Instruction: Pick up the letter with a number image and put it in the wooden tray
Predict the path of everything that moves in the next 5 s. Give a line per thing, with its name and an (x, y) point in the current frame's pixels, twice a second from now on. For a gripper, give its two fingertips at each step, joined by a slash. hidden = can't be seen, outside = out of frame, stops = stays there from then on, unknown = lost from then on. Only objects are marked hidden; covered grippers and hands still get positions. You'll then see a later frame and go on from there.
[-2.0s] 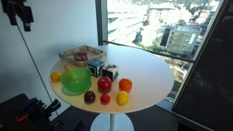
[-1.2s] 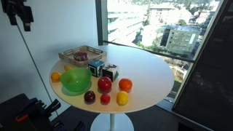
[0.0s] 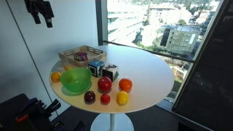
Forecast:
gripper: (49, 28)/(38, 24) (67, 26)/(57, 25) (80, 28)/(71, 27) (88, 32)/(78, 30) (89, 31)/(79, 30) (91, 38)/(82, 36) (95, 47)/(86, 44) (98, 54)/(89, 51) (101, 60)/(91, 57) (102, 62)/(93, 59) (103, 64)/(93, 61)

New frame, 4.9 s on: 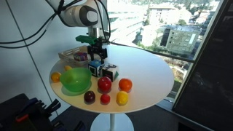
blue, black and white soft cube: (96, 68) (96, 68) (96, 68) (96, 67) (95, 59) (94, 51) (93, 46) stops
gripper: (102, 64)/(93, 61) (103, 65)/(94, 62) (101, 65)/(96, 64) (99, 63)/(97, 63) (98, 55)/(96, 55) (95, 45)/(94, 45) (95, 42)/(93, 42) stops

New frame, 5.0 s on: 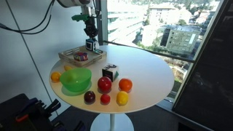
blue, black and white soft cube: (92, 45) (90, 46) (90, 48) (90, 50) (90, 51) (91, 52) stops
gripper: (94, 42)/(92, 41) (92, 43)/(91, 43) (92, 45)/(91, 45) (92, 47)/(91, 47) (93, 47)/(89, 47) (94, 45)/(88, 44) (94, 40)/(87, 39) (92, 37)/(85, 36) (91, 36)/(84, 36) (87, 31)/(79, 31) (83, 24)/(75, 24)

